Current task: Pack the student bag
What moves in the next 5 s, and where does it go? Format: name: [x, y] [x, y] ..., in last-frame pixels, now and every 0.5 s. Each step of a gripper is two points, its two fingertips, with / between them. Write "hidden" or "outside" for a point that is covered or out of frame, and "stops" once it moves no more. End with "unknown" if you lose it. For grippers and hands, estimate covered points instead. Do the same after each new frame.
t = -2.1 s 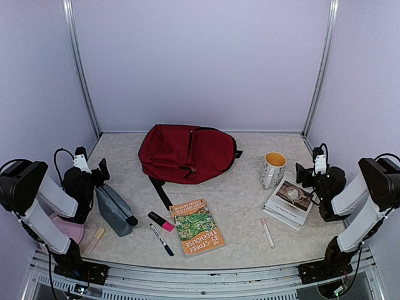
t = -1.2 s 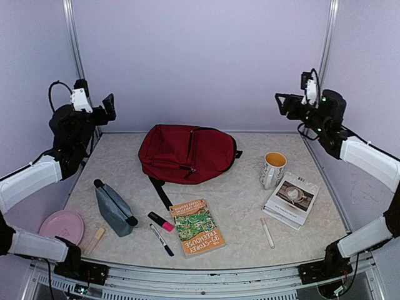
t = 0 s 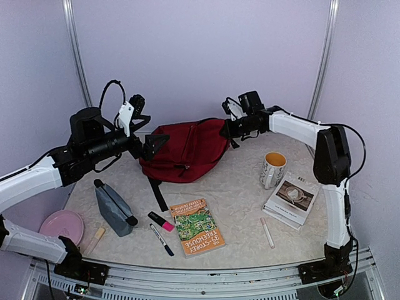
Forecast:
red backpack: [184, 151] [198, 125] [186, 131] [190, 127] [193, 146] [196, 166] [198, 179] stops
robot's left gripper: [150, 119]/[169, 137] [159, 128]/[172, 156] [164, 157]/[176, 188] [178, 166]/[182, 171] [162, 153]/[162, 154] [169, 160]/[169, 161] [173, 163]/[174, 164] stops
robot's right gripper: [220, 134]/[220, 134] [202, 66]/[202, 66] [191, 60]/[191, 60] [181, 66]/[181, 66] [216, 95]/[227, 96] [239, 100]/[254, 96] [205, 181]/[209, 161] [197, 176]/[197, 164] [201, 172]/[201, 164] [199, 166]/[199, 166] [211, 147]/[211, 147]

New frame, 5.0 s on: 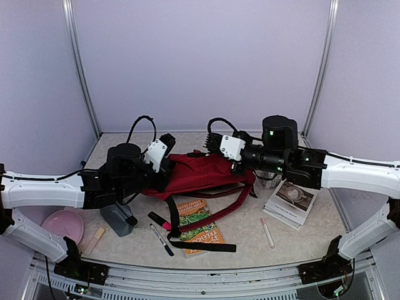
red backpack: [198, 178] [198, 182] [201, 192] [201, 196] [201, 198] [201, 198] [199, 199] [193, 198] [189, 195] [190, 193] [191, 191]
robot's left gripper: [174, 161]/[175, 162] [175, 168]/[176, 168] [181, 177]/[181, 177] [182, 186]/[183, 187] [183, 192]/[183, 193] [183, 192]/[183, 193] [176, 194]/[176, 195] [173, 186]/[182, 207] [192, 154]/[200, 163] [204, 148]/[217, 163] [204, 140]/[217, 153]
robot's right gripper: [210, 148]/[210, 148] [216, 151]/[216, 151] [220, 174]/[221, 172] [222, 188]/[226, 183] [222, 197]/[229, 192] [226, 196]/[226, 196] [246, 172]/[246, 172] [231, 148]/[231, 148] [209, 131]/[209, 131] [204, 128]/[204, 128] [201, 118]/[201, 118]

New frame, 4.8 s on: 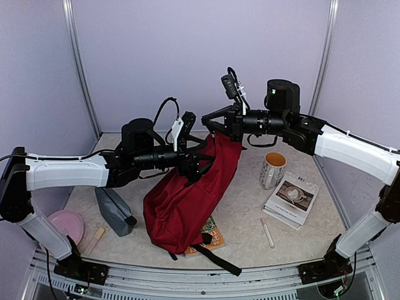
red backpack: [192, 193] [190, 188] [188, 187] [189, 187] [193, 183] [198, 178] [200, 176] [193, 178] [193, 177] [190, 175] [190, 164]
robot's left gripper: [207, 144]/[219, 161] [201, 131]/[216, 142] [205, 129]/[210, 132] [201, 140]/[202, 140] [180, 126]/[181, 127] [161, 124]/[161, 125] [172, 128]/[187, 150] [185, 124]/[198, 145] [181, 135]/[182, 136] [173, 125]/[173, 126] [163, 98]/[164, 99]
robot's right gripper: [202, 121]/[202, 121] [199, 114]/[199, 114] [198, 113]/[198, 113] [218, 106]/[218, 106] [236, 100]/[236, 100] [233, 88]/[233, 88] [211, 113]/[211, 113] [208, 113]/[208, 113] [223, 108]/[223, 108] [217, 118]/[217, 118] [216, 104]/[216, 104]

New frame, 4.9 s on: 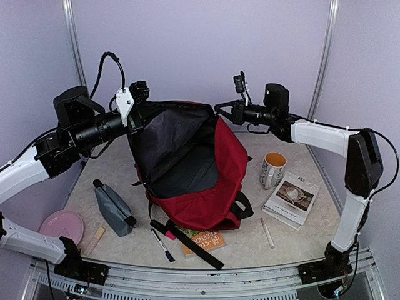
red backpack: [191, 165] [187, 161] [185, 171] [180, 166] [169, 158] [163, 160] [164, 166] stops
orange Treehouse paperback: [197, 227] [197, 227] [197, 227] [197, 227] [197, 227] [199, 225] [209, 220] [214, 219] [215, 218] [218, 216] [216, 213]
robot's left gripper: [164, 104]/[165, 106] [166, 75]/[167, 76] [176, 125]/[177, 126] [165, 107]/[166, 108] [153, 93]/[154, 93] [155, 111]/[156, 112] [156, 125]/[157, 126] [180, 164]/[191, 186] [183, 210]/[188, 219] [189, 214]/[195, 224] [187, 214]/[192, 224]
robot's right gripper: [217, 108]/[217, 108] [215, 89]/[215, 89] [222, 120]/[228, 118] [211, 170]/[217, 165] [202, 219]/[220, 205] [179, 249]/[194, 229] [220, 244]/[235, 223] [226, 230]/[246, 222] [237, 229]/[250, 230] [233, 222]/[246, 224] [233, 217]/[241, 219]

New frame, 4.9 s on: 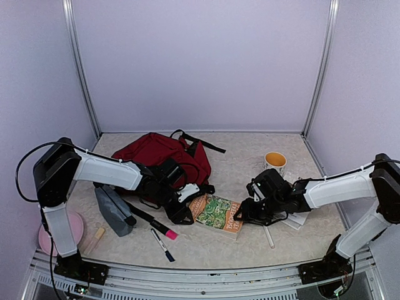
orange Treehouse paperback: [216, 215] [213, 201] [212, 195] [210, 192] [209, 188] [203, 178] [197, 179] [210, 177] [223, 174] [235, 168] [241, 165]
robot's left gripper: [187, 214]/[193, 224] [183, 213]/[189, 224] [186, 215]/[192, 226] [185, 158]/[185, 189] [201, 182]/[199, 197] [192, 179]/[193, 185] [187, 182]/[188, 188] [187, 187]/[188, 192] [184, 156]/[193, 175] [185, 181]/[197, 201] [185, 176]/[188, 180]
robot's right gripper: [233, 218]/[242, 220] [222, 199]/[229, 202] [215, 189]/[216, 189] [221, 184]/[222, 182] [219, 185]/[219, 182] [237, 165]/[238, 155] [222, 172]/[227, 148] [208, 180]/[208, 177] [242, 160]/[244, 159] [257, 151]/[259, 150] [255, 158]/[257, 157]

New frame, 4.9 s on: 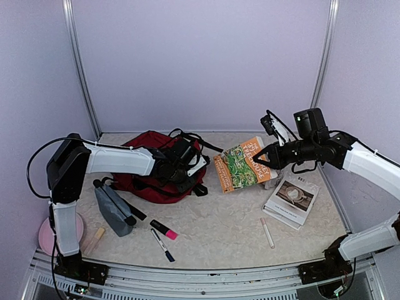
red backpack: [159, 167] [161, 167] [167, 171] [171, 171] [171, 172] [172, 176] stops
orange Treehouse paperback: [244, 164] [219, 170] [190, 160] [172, 155] [172, 167] [175, 174] [175, 174] [175, 174] hidden hidden hidden
white book with coffee photo: [292, 199] [292, 199] [292, 199] [292, 199] [292, 199] [292, 199] [292, 199] [290, 199] [301, 179] [312, 145] [245, 123]
robot's left gripper: [185, 175]/[190, 183] [178, 149]/[179, 149] [174, 122]/[175, 123] [174, 118]/[175, 119] [168, 123]/[169, 123] [171, 149]/[172, 150] [182, 155]/[183, 156] [186, 158]/[186, 159] [188, 161]/[189, 161] [194, 163]/[199, 168] [195, 128]/[198, 149]
robot's right gripper: [255, 158]/[257, 157] [247, 159]/[249, 158] [204, 157]/[206, 158] [177, 144]/[182, 149] [175, 152]/[193, 158] [262, 137]/[284, 143] [307, 185]/[323, 198] [305, 192]/[310, 198] [314, 184]/[314, 184] [343, 129]/[343, 129] [257, 109]/[257, 109]

